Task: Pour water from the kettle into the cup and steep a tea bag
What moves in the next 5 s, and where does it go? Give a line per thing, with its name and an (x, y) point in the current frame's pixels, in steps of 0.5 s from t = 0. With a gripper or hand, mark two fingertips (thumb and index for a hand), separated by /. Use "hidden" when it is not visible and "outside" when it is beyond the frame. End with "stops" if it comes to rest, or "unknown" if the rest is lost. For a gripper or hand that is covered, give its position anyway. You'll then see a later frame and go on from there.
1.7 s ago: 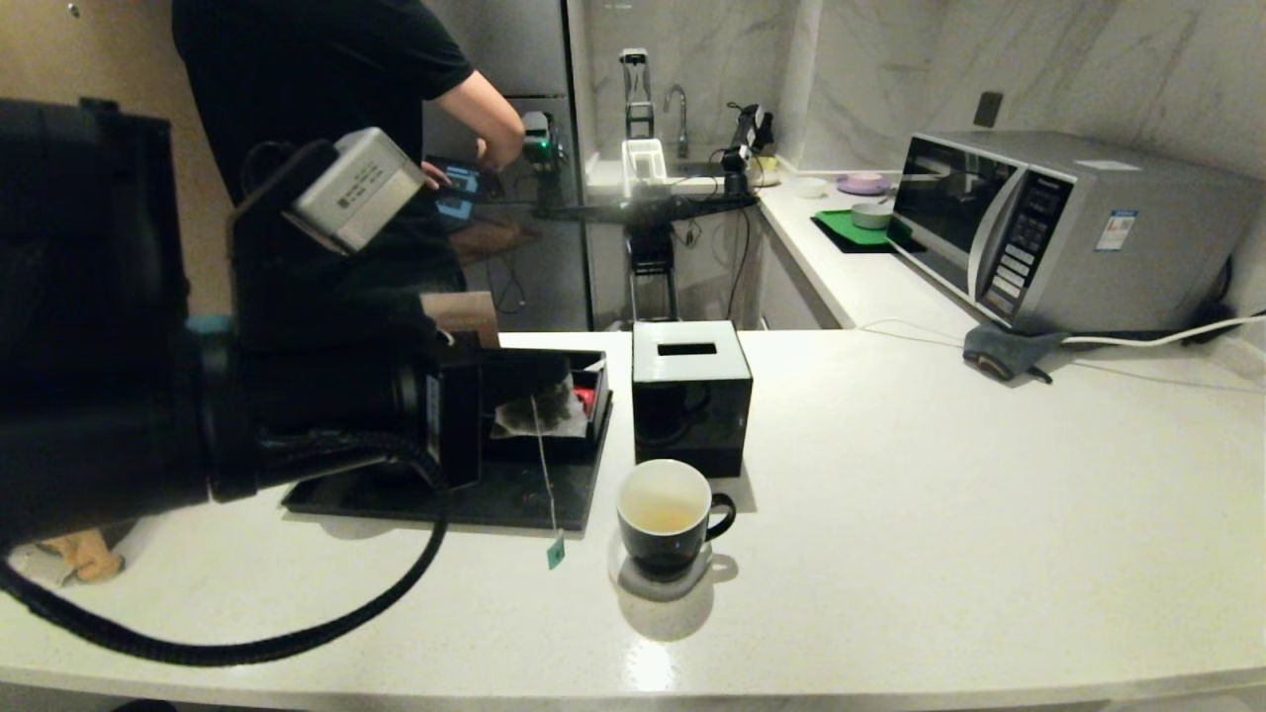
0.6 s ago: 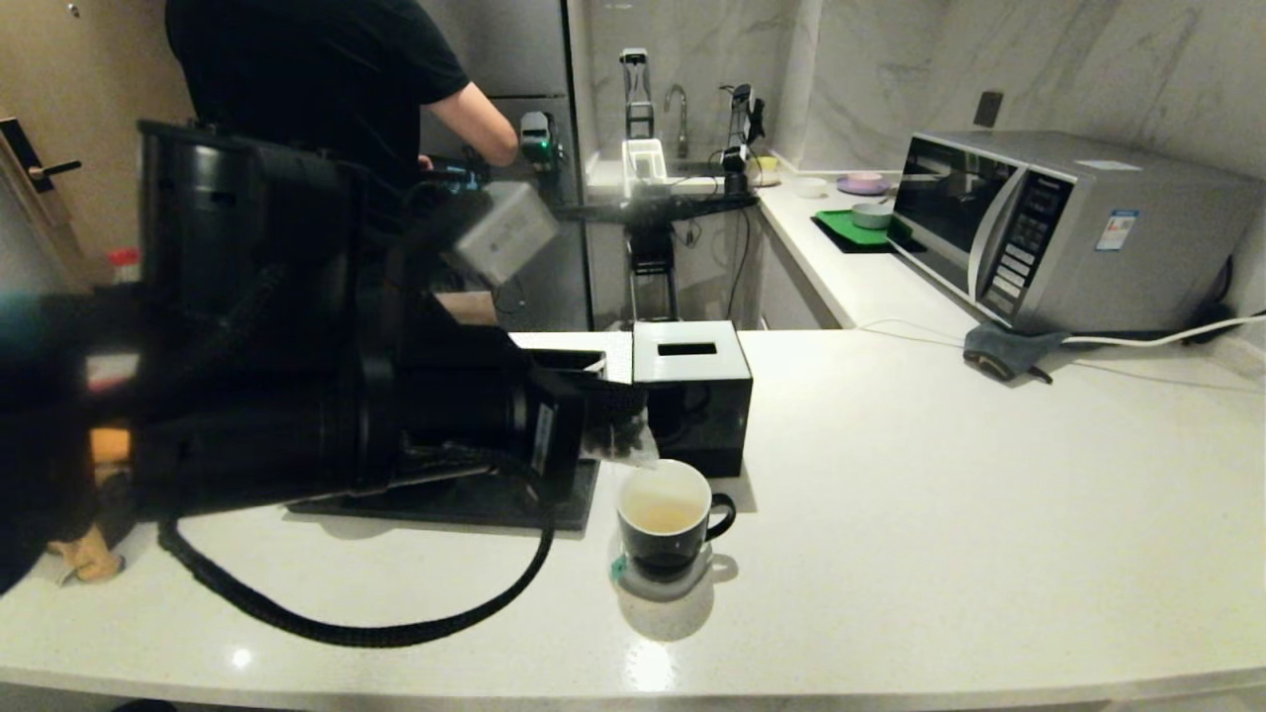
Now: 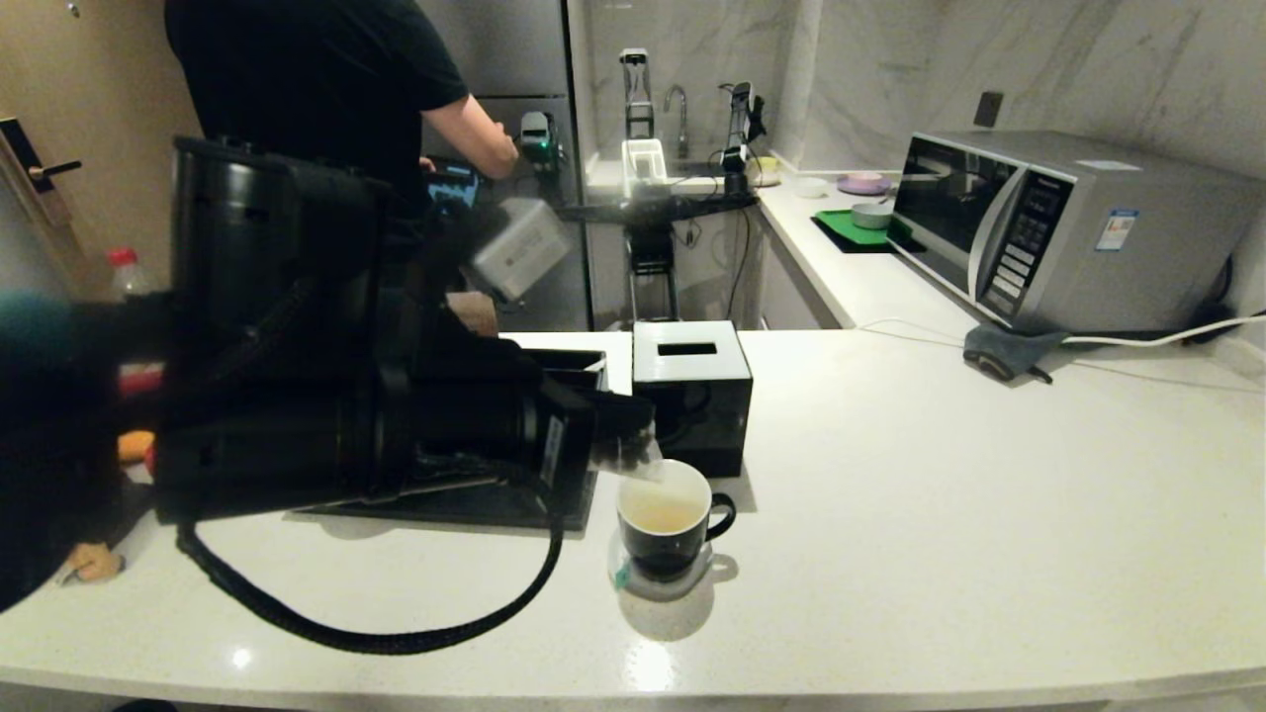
tea bag: (625, 447) (626, 440) (627, 433) (628, 411) (627, 392) (621, 379) (613, 356) (605, 333) (599, 322) stops
robot's left gripper: (649, 410)/(652, 411) (647, 408)/(649, 409) (646, 407)/(648, 409) (646, 374)/(648, 375) (642, 356)/(645, 357) (633, 348)/(635, 348) (627, 328)/(630, 328) (618, 302)/(620, 303) (613, 293)/(615, 294) stops
robot's right gripper: outside outside outside outside outside outside (1199, 492)/(1201, 491) (909, 388)/(910, 386) (716, 395)/(721, 390) (632, 413)/(673, 359) (574, 441)/(632, 360)

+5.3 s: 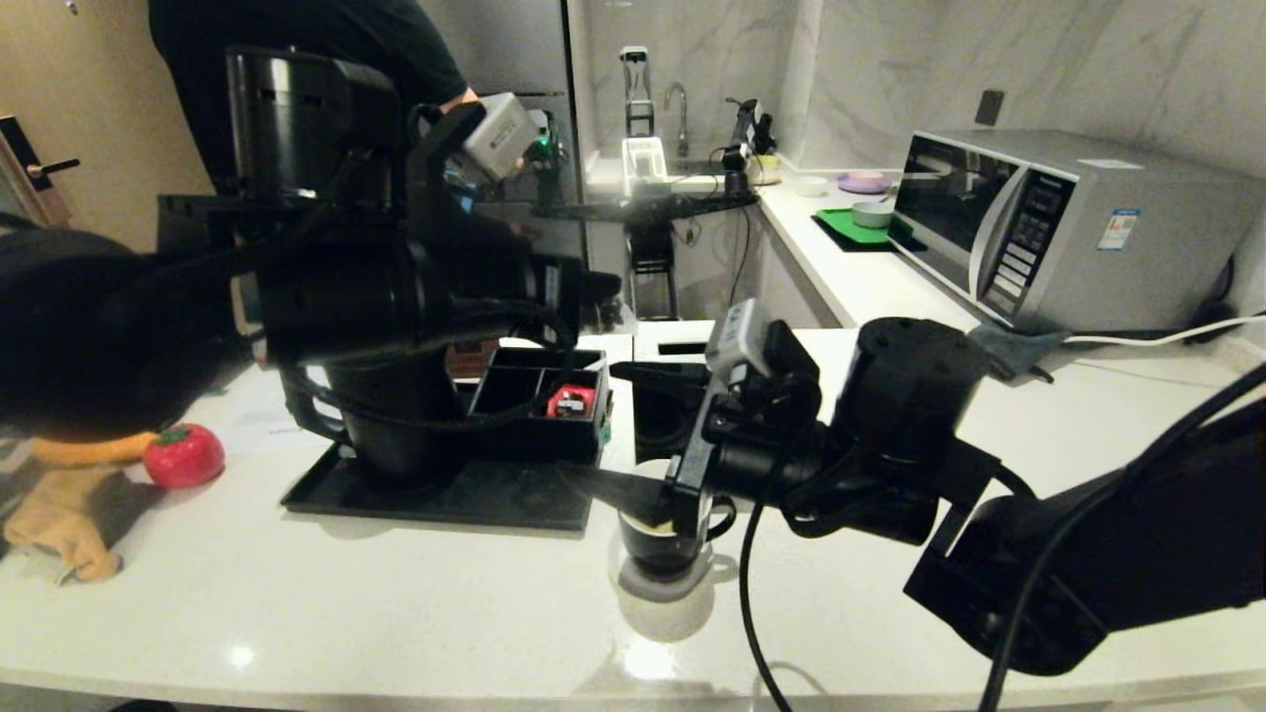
tea bag: (601, 311) (593, 300) (588, 291) (589, 291) (594, 293) (596, 295) (598, 294) (598, 293) (583, 293) (574, 324) (588, 384)
robot's left gripper: (615, 283)/(618, 283) (607, 267)/(609, 267) (601, 258)/(603, 259) (604, 259)/(606, 260) (607, 261)/(609, 261) (609, 260)/(611, 261) (608, 259)/(611, 260) (612, 258)/(615, 258) (604, 256)/(607, 257) (601, 290)/(604, 290) (613, 336)/(615, 337)
robot's right gripper: (555, 453)/(617, 363) (544, 457)/(609, 365) (533, 450)/(599, 361) (525, 450)/(592, 359) (524, 452)/(589, 362) (546, 422)/(571, 388) (545, 412)/(547, 410) (540, 381)/(542, 378) (561, 364)/(563, 362) (581, 345)/(583, 343) (576, 332)/(577, 330)

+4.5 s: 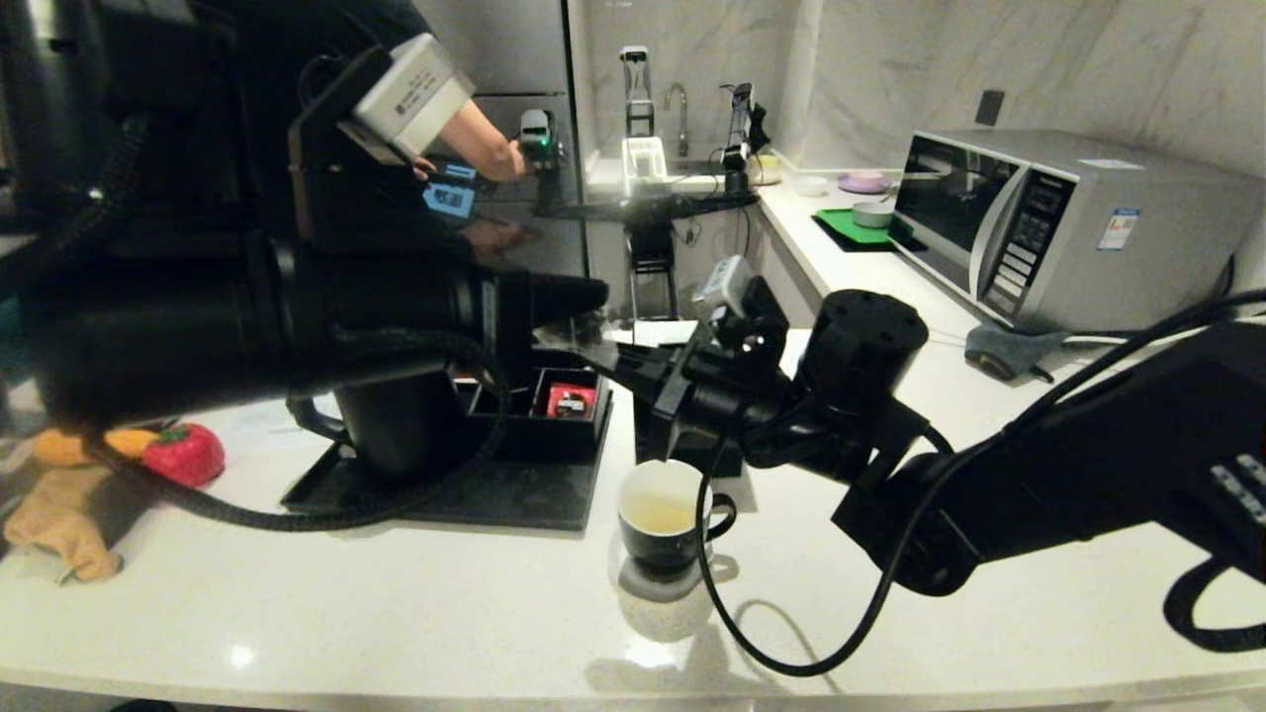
tea bag: (574, 326) (589, 388) (605, 450) (634, 535) (633, 506) (629, 497) (645, 431) (680, 516) (666, 470) (648, 415) (683, 460)
hand on the right: (498, 168)/(491, 176) outside outside outside outside outside outside outside outside (453, 150)/(457, 164) (453, 152)/(457, 166)
robot's left gripper: (603, 292)/(605, 292) (613, 337)/(615, 338) (610, 345)/(615, 347) (582, 339)/(648, 364) (551, 339)/(646, 373) (521, 363)/(624, 407) (523, 385)/(574, 409) (518, 402)/(520, 403) (493, 369)/(495, 370) (394, 384)/(396, 384) (330, 471)/(333, 471)
robot's right gripper: (580, 342)/(582, 340) (575, 331)/(577, 329) (573, 315)/(575, 313) (573, 313)/(575, 311) (580, 298)/(582, 296) (584, 285)/(586, 283) (597, 298)/(599, 296) (613, 293)/(614, 291) (625, 286)/(627, 284) (630, 277)/(632, 275) (629, 275)/(631, 273)

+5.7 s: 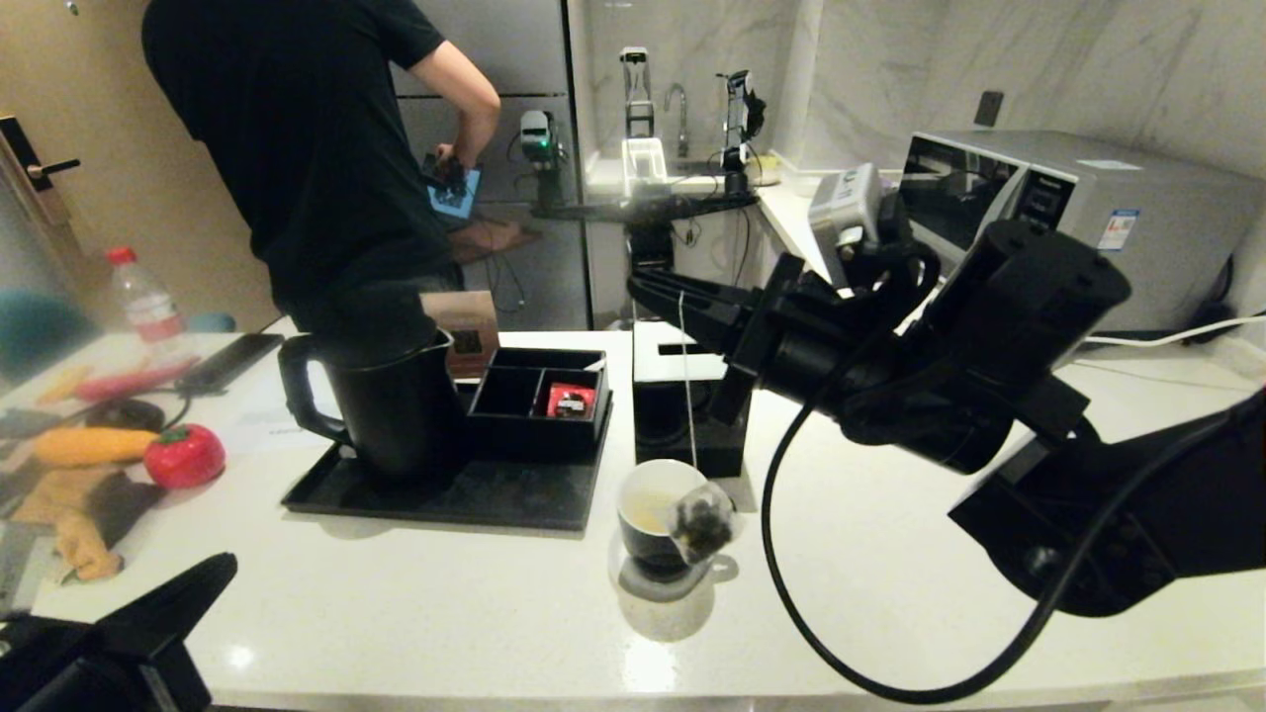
tea bag: (700, 522) (693, 492) (685, 461) (694, 481) (706, 509) (705, 518) (689, 505) (674, 493) (683, 505) (678, 510) (671, 517)
hand on the right: (439, 158)/(437, 176) (446, 161)/(443, 179) (452, 164)/(448, 182) (457, 163)/(455, 181) (461, 163)/(461, 179) (463, 162)/(465, 178) (463, 161)/(466, 177) (463, 160)/(467, 176) (459, 153)/(461, 169) (448, 143)/(447, 156) (437, 136)/(439, 148)
robot's left gripper: (229, 562)/(232, 562) (135, 699)/(138, 700) outside outside outside outside outside stops
robot's right gripper: (631, 273)/(633, 271) (636, 271)/(638, 268) (642, 273)/(644, 271) (648, 291)/(650, 288) (651, 291)/(653, 289) (644, 308)/(647, 306) (634, 336)/(635, 333) (648, 343)/(650, 341) (654, 355)/(656, 354) (654, 365)/(655, 364) (647, 394)/(649, 393)

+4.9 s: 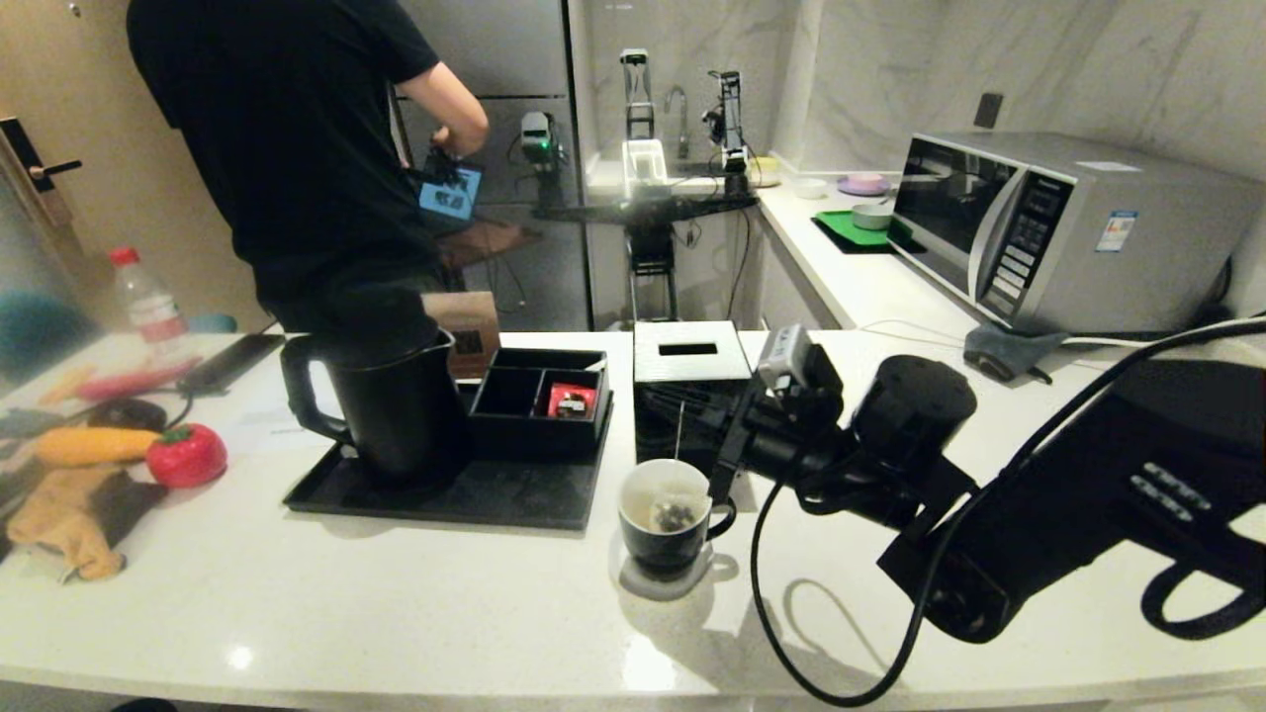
tea bag: (672, 514) (667, 525) (671, 516) (680, 498) (686, 487) (679, 500) (669, 517) (665, 530) (670, 520) (687, 481) (682, 467)
hand on the right: (437, 136)/(439, 148) outside outside outside (485, 134)/(493, 147) (481, 141)/(490, 150) (470, 135)/(480, 145) (464, 131)/(474, 140) (464, 132)/(475, 140) (469, 130)/(481, 138) (463, 116)/(477, 127)
robot's right gripper: (649, 384)/(650, 382) (642, 419)/(643, 417) (640, 416)/(642, 414) (650, 354)/(652, 352) (660, 330)/(662, 329) (653, 357)/(654, 355) (646, 409)/(647, 408) (645, 434)/(647, 432) (646, 408)/(647, 406) (649, 319)/(651, 317) (648, 298)/(650, 296)

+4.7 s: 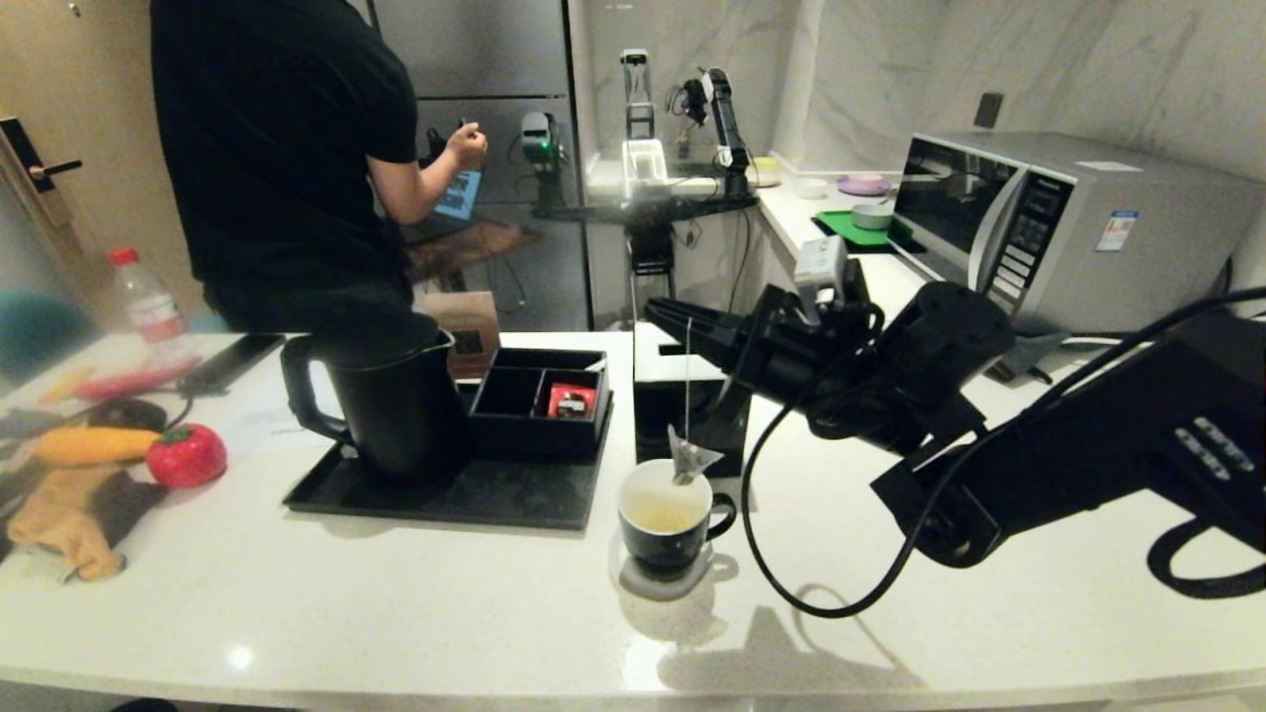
tea bag: (688, 457) (677, 475) (667, 504) (665, 524) (665, 528) (667, 508) (671, 491) (678, 485) (690, 485) (685, 485) (689, 496)
hand on the right: (473, 125)/(485, 134) (454, 108)/(470, 120) (447, 97)/(465, 111) (455, 116)/(470, 122) (447, 107)/(459, 117) (448, 120)/(460, 132) (454, 134)/(466, 146) (473, 147)/(483, 160) (483, 150)/(491, 163) (485, 144)/(495, 158) (486, 140)/(497, 154)
robot's right gripper: (650, 296)/(651, 294) (645, 313)/(646, 312) (638, 377)/(639, 375) (639, 430)/(641, 428) (640, 433)/(641, 431) (639, 397)/(641, 395) (642, 345)/(643, 343) (649, 330)/(650, 328) (658, 330)/(659, 328) (662, 340)/(664, 337) (664, 343)/(666, 341)

